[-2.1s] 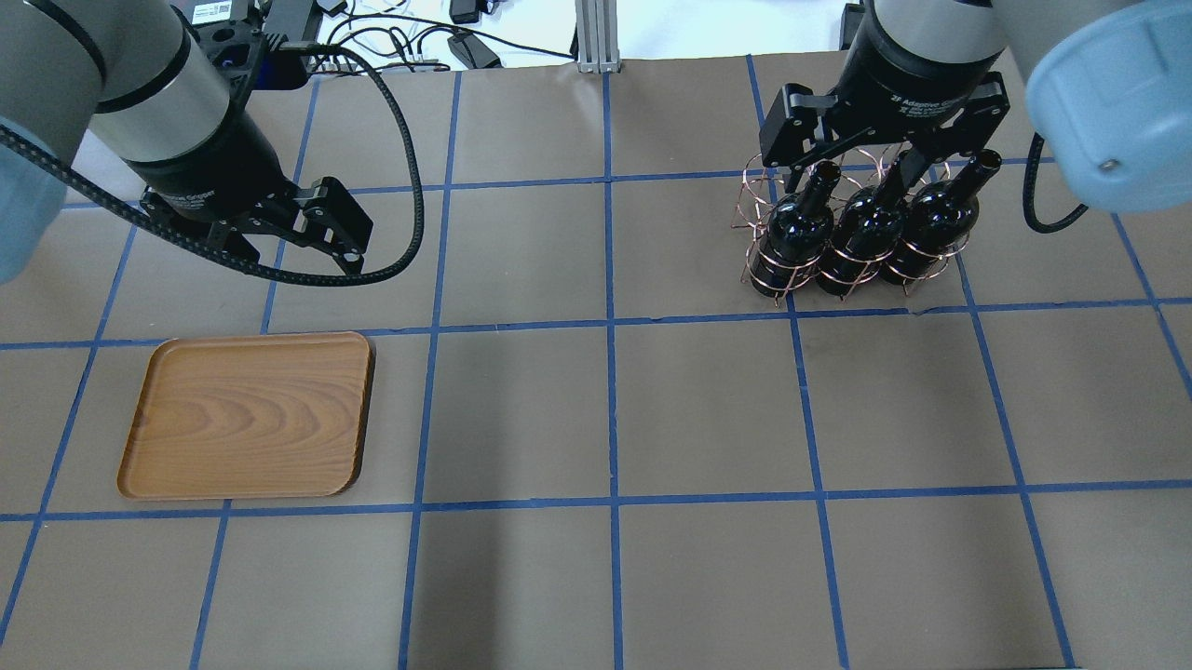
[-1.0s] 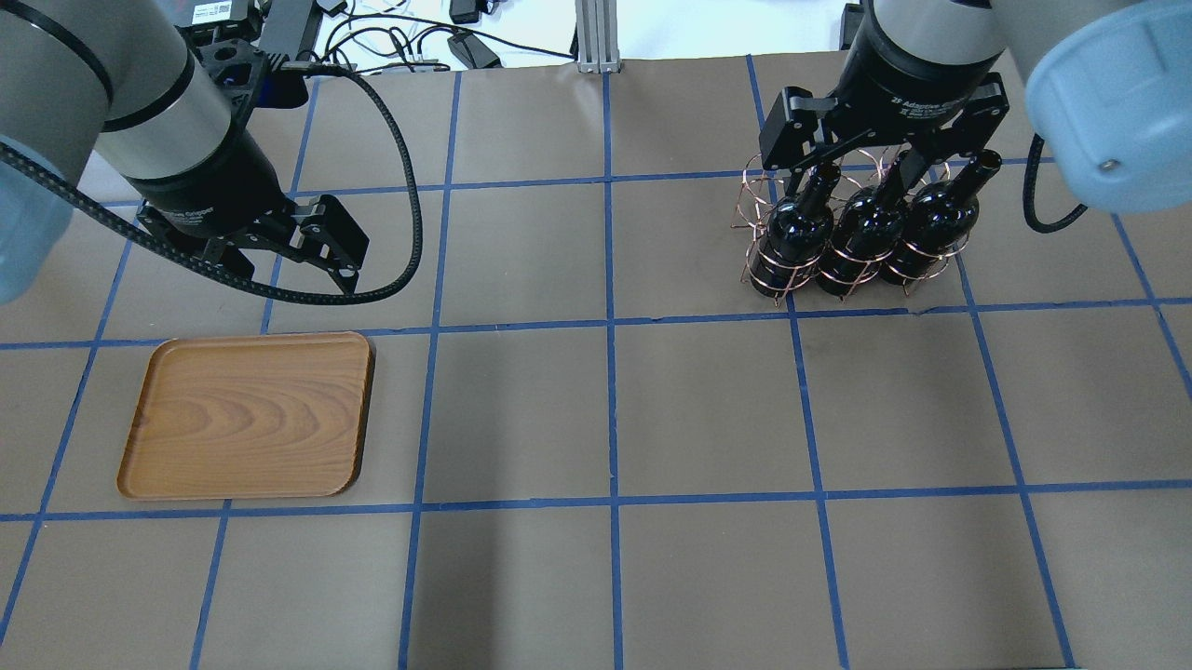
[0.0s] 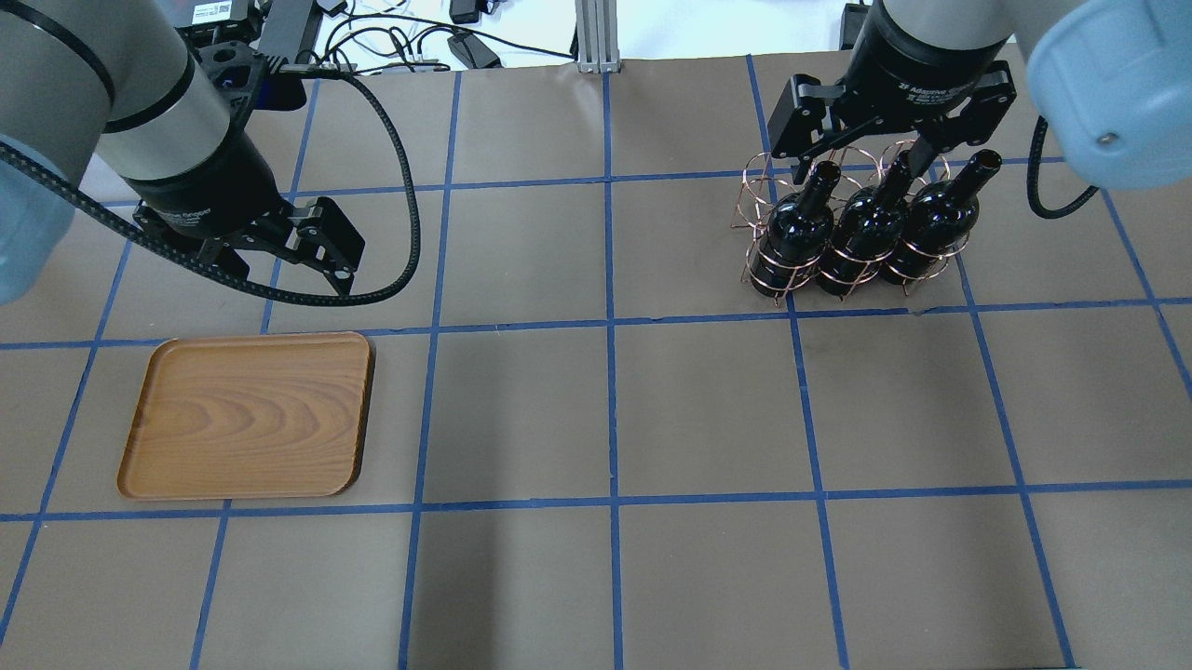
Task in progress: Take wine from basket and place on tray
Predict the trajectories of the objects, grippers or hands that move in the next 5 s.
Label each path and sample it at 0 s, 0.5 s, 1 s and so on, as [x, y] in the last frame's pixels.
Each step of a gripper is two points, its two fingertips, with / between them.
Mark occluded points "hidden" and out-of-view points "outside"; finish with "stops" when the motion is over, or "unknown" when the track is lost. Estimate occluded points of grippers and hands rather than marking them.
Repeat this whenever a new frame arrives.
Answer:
dark wine bottle: [866, 231] [866, 231] [866, 231] [866, 231] [866, 231] [871, 214] [879, 215] [883, 273] [750, 292] [611, 309] [491, 325]
robot's left gripper: [248, 280]/[344, 287] [244, 288]/[341, 296] [241, 291]/[337, 300] [241, 288]/[338, 297] [241, 288]/[337, 297] [240, 289]/[337, 298] [240, 289]/[337, 298] [235, 285]/[332, 295] [195, 266]/[292, 272] [128, 242]/[225, 253] [130, 240]/[227, 251]
robot's right gripper: [802, 170]/[912, 164] [802, 139]/[911, 132] [872, 104]/[972, 97] [879, 152]/[966, 148] [872, 180]/[945, 176] [891, 173]/[921, 171] [925, 118]/[961, 115] [910, 201]/[949, 199] [720, 296]/[755, 297] [545, 267]/[575, 272] [472, 290]/[501, 296]

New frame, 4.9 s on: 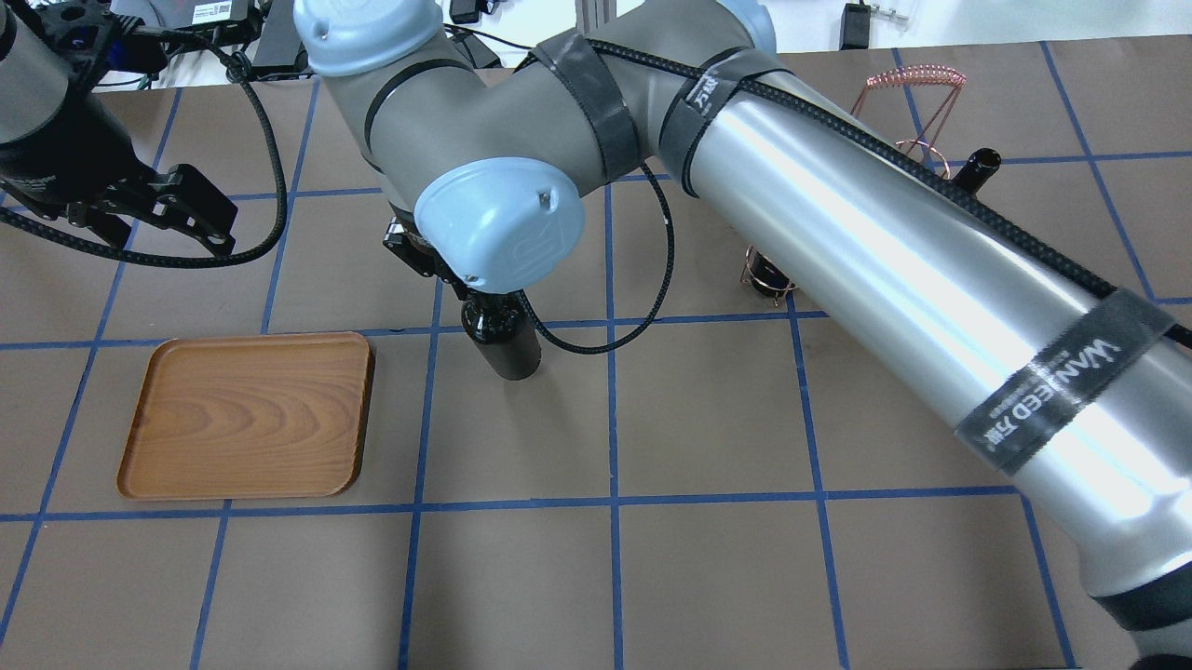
dark wine bottle: [494, 324] [476, 330] [452, 323] [437, 316] stops
robot's left gripper: [128, 240]/[225, 251] [125, 241]/[222, 253] [121, 244]/[218, 256] [120, 245]/[219, 256] [119, 245]/[217, 257] [120, 244]/[219, 255] [133, 251]/[228, 262] [170, 246]/[262, 252] [266, 245]/[355, 241] [344, 262]/[427, 261] [364, 278]/[440, 279]
robot's right gripper: [479, 284]/[507, 290] [456, 296]/[484, 302] [435, 287]/[462, 295] [415, 277]/[442, 285] [408, 286]/[440, 296] [376, 257]/[454, 284] [472, 210]/[562, 234] [658, 181]/[763, 192] [803, 183]/[925, 176] [808, 166]/[928, 155] [819, 164]/[936, 151]

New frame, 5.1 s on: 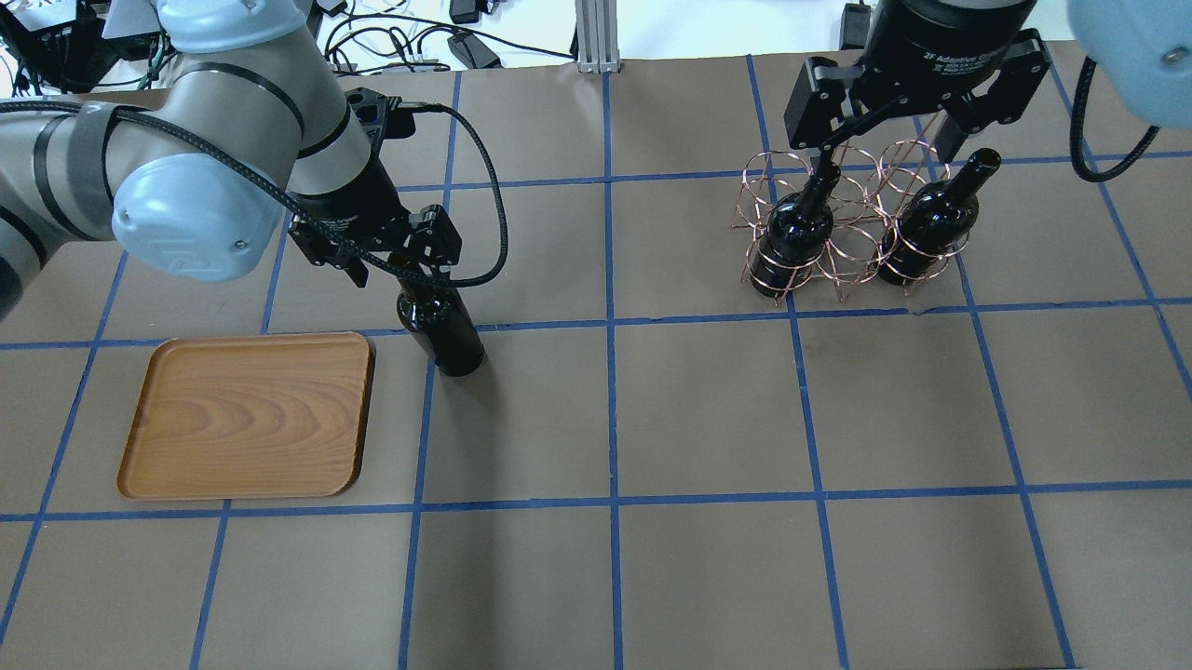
dark wine bottle: [438, 318] [438, 318] [438, 318] [437, 318] [427, 314] [402, 302] [302, 288] [215, 317] [196, 359] [197, 370] [200, 372]
robot's left gripper: [366, 280]/[441, 280] [378, 286]/[441, 287] [381, 284]/[440, 284] [384, 282]/[439, 282] [398, 286]/[426, 287] [378, 274]/[405, 275] [261, 240]/[291, 244] [150, 276]/[178, 282] [139, 318]/[165, 324] [137, 330]/[163, 335] [141, 331]/[167, 335]
robot's right gripper: [819, 166]/[936, 153] [797, 169]/[909, 162] stops

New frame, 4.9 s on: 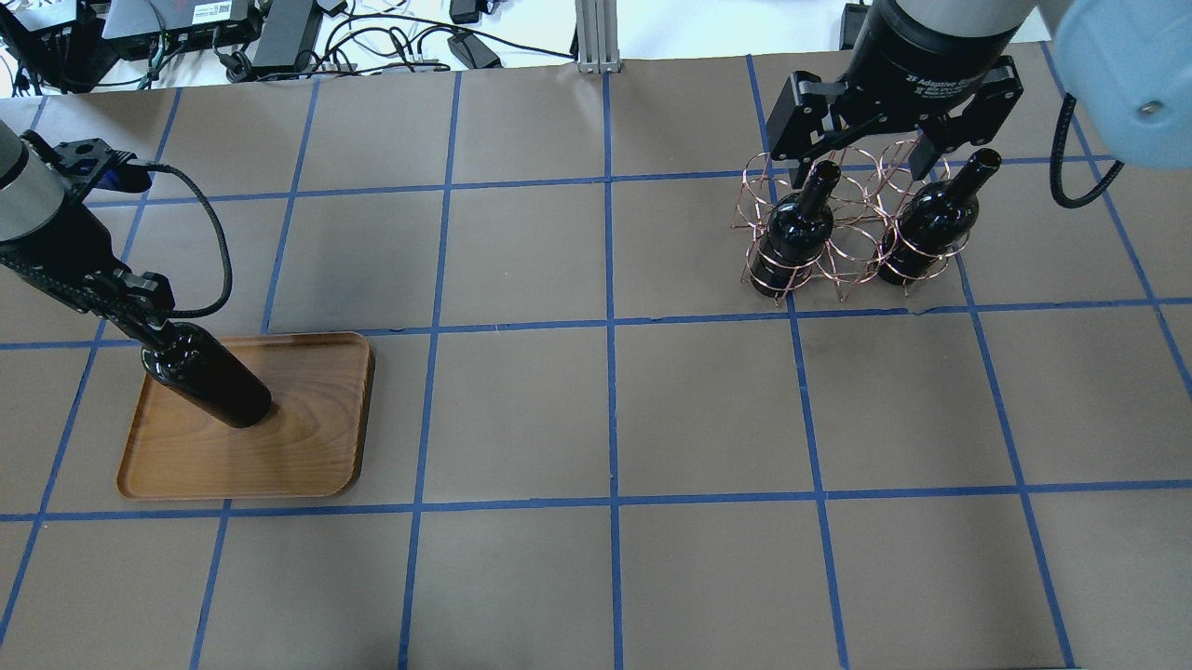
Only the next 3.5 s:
robot's left gripper: [140, 330]/[166, 335] [130, 328]/[171, 335] [90, 293]/[174, 305] [140, 253]/[237, 256] [221, 240]/[319, 245] [267, 248]/[362, 252] [256, 253]/[353, 259] [254, 255]/[351, 261]

